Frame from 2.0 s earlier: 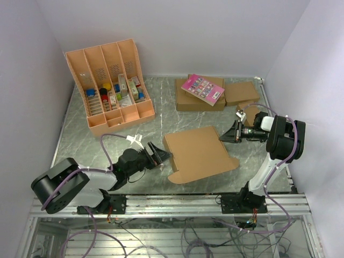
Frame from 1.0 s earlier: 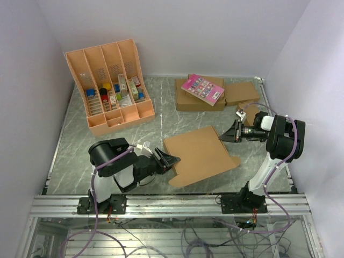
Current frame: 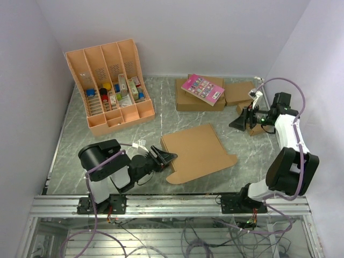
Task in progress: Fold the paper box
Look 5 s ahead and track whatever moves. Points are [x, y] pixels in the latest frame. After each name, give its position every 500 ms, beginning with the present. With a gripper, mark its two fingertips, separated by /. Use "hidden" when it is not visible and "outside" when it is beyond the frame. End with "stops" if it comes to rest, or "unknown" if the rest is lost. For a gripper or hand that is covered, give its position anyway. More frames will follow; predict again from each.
brown cardboard box with flap: [197, 153] [195, 146] [194, 141] [193, 139] [194, 134] [194, 132] [191, 129] [190, 129] [195, 115] [197, 111] [186, 135]
robot's left gripper: [173, 160]/[177, 155] [170, 153]/[174, 148] [169, 148]/[173, 141] [170, 148]/[173, 139] [172, 144]/[174, 134] [171, 144]/[173, 133] [169, 143]/[171, 132] [165, 142]/[165, 128] [148, 136]/[152, 126] [145, 130]/[153, 125] [144, 137]/[153, 133]
robot's right gripper: [230, 124]/[236, 120] [217, 131]/[222, 117] [210, 143]/[210, 121] [210, 157]/[207, 135] [203, 159]/[198, 139] [195, 148]/[193, 134] [193, 144]/[193, 134] [193, 144]/[194, 132] [198, 124]/[204, 112] [200, 108]/[208, 103] [193, 133]/[197, 137]

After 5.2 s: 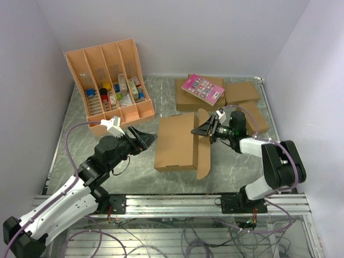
robot's left gripper: [146, 139]/[155, 135] [153, 142]/[163, 139] [163, 142]/[171, 140] [162, 143]/[171, 142] [158, 137]/[167, 138] [149, 140]/[161, 143] [145, 146]/[157, 148] [145, 149]/[157, 151] [145, 149]/[157, 151] [146, 152]/[158, 152] [147, 153]/[160, 153]
robot's right gripper: [192, 131]/[195, 136] [188, 132]/[190, 138] [187, 136]/[194, 144] [194, 138]/[204, 144] [207, 133]/[218, 135] [212, 138]/[215, 121] [206, 175]/[202, 162] [202, 187]/[197, 180] [197, 185]/[193, 179] [196, 180]/[194, 175] [196, 178]/[195, 175]

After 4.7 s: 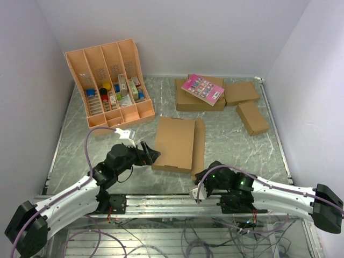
robot's left gripper: [146, 152]/[159, 152] [147, 154]/[160, 154] [149, 152]/[162, 153] [150, 153]/[162, 154] [151, 152]/[162, 154] [154, 151]/[163, 152] stops
robot's right gripper: [196, 179]/[195, 175] [196, 175]/[195, 172] [196, 171]/[196, 168] [196, 171]/[196, 169] [197, 169]/[197, 168] [197, 167]/[197, 166] [196, 166]/[196, 165] stops

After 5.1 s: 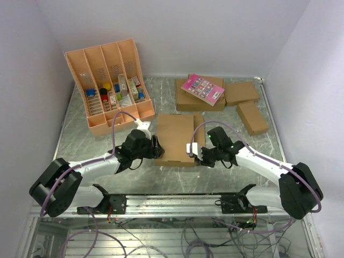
brown cardboard box with flap: [181, 140] [181, 140] [181, 140] [181, 140] [181, 140] [181, 140] [181, 140] [181, 145] [180, 150] [178, 154] [177, 155]
robot's left gripper: [155, 150]/[163, 151] [157, 149]/[164, 150] [153, 149]/[164, 151] [147, 150]/[158, 152] [153, 159]/[153, 159] [155, 170]/[155, 170] [156, 164]/[157, 164] [150, 159]/[152, 159] [146, 150]/[149, 151] [150, 136]/[153, 137] [142, 133]/[152, 135]
robot's right gripper: [196, 165]/[196, 164] [194, 164]/[194, 163] [194, 166]/[194, 163] [198, 164]/[197, 157] [200, 120]/[200, 119] [195, 110]/[196, 109] [191, 115]/[192, 114] [198, 125]/[198, 124] [206, 143]/[206, 142] [202, 165]/[202, 164] [204, 169]/[204, 167]

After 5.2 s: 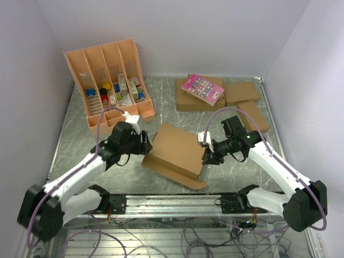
brown cardboard box with flap: [177, 155] [177, 155] [178, 153] [180, 148] [182, 144] stops
robot's left gripper: [142, 145]/[152, 147] [168, 165]/[169, 166] [167, 165]/[167, 165] [166, 150]/[166, 150] [164, 145]/[167, 146] [169, 158]/[178, 168] [177, 172]/[182, 189] [180, 173]/[184, 189] [184, 176]/[186, 185] [184, 175]/[185, 180] [183, 175]/[185, 179]
robot's right gripper: [202, 164]/[202, 160] [203, 140]/[208, 133] [211, 135]/[211, 135] [211, 141]/[211, 141] [211, 137]/[214, 133] [205, 145]/[208, 138] stops

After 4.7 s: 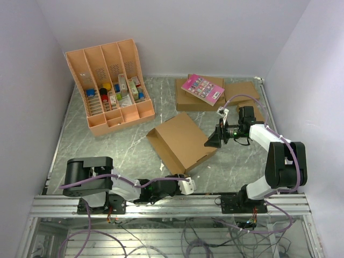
robot's left gripper: [183, 175]/[185, 179] [183, 175]/[185, 179] [183, 175]/[185, 178] [183, 174]/[184, 175] [183, 173]/[183, 173] [182, 174]/[182, 174] [182, 173]/[182, 173] [180, 173]/[180, 173] stops

